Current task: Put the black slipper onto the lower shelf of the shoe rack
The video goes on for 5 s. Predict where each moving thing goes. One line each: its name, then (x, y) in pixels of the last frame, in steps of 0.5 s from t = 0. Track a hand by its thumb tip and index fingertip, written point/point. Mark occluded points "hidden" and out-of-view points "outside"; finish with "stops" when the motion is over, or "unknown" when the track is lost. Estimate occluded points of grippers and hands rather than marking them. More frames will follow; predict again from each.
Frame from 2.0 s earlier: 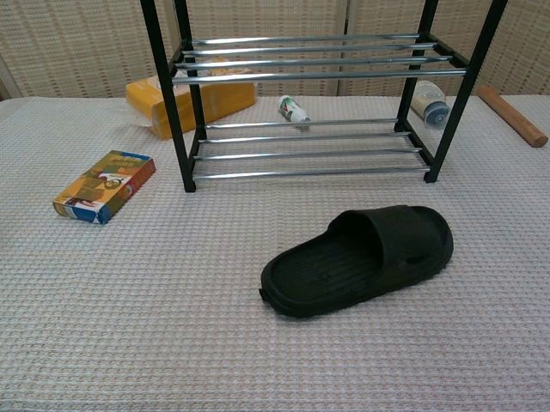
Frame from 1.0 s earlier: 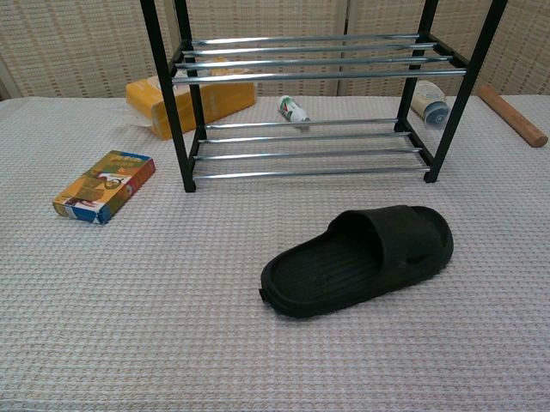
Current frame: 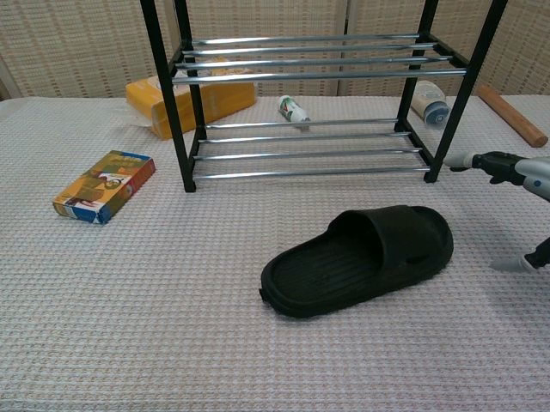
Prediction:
black slipper: (359, 260) (359, 260) (339, 275) (333, 280) (332, 280) (333, 277) (358, 259) (386, 240) (393, 235) (393, 235) (381, 242)
five-fingered robot hand: (492, 265)/(444, 161) (452, 260)/(406, 166) (400, 234)/(362, 148) (379, 248)/(331, 148) (331, 290)/(264, 206) (308, 327)/(232, 277) (351, 327)/(273, 289) (415, 302)/(338, 245) (434, 246)/(361, 177) (426, 173)/(371, 147) (408, 179)/(357, 163)

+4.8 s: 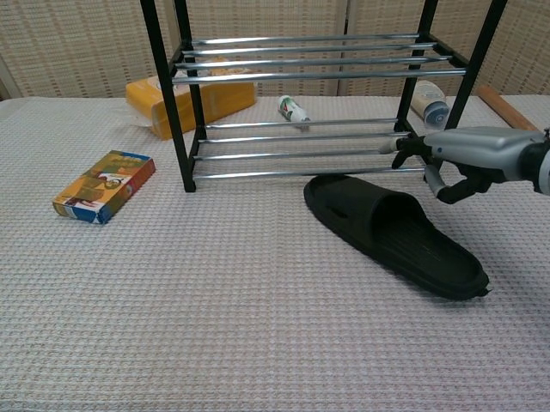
black slipper: (393, 235) (365, 251) (341, 266) (376, 275) (385, 276) (385, 276) (385, 276) (375, 212) (357, 167) (336, 152) (334, 142)
five-fingered robot hand: (428, 167)/(379, 150) (377, 197)/(324, 182) (333, 229)/(278, 200) (406, 264)/(346, 170) (486, 299)/(408, 192) (498, 318)/(419, 222) (462, 318)/(392, 226) (435, 254)/(391, 175) (400, 208)/(380, 141) (368, 189)/(362, 129) (361, 176)/(365, 118)

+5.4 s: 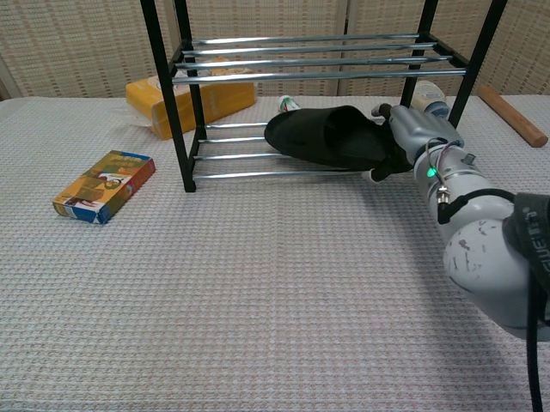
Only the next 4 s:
black slipper: (339, 140) (342, 149) (342, 150) (335, 152) (333, 152) (333, 152) (333, 152) (325, 148) (320, 145)
five-fingered robot hand: (362, 175)/(372, 112) (371, 187)/(376, 113) (384, 200)/(380, 128) (372, 206)/(364, 136) (342, 215)/(332, 141) (382, 214)/(362, 134) (398, 231)/(377, 151) (377, 239)/(356, 160) (371, 231)/(350, 149)

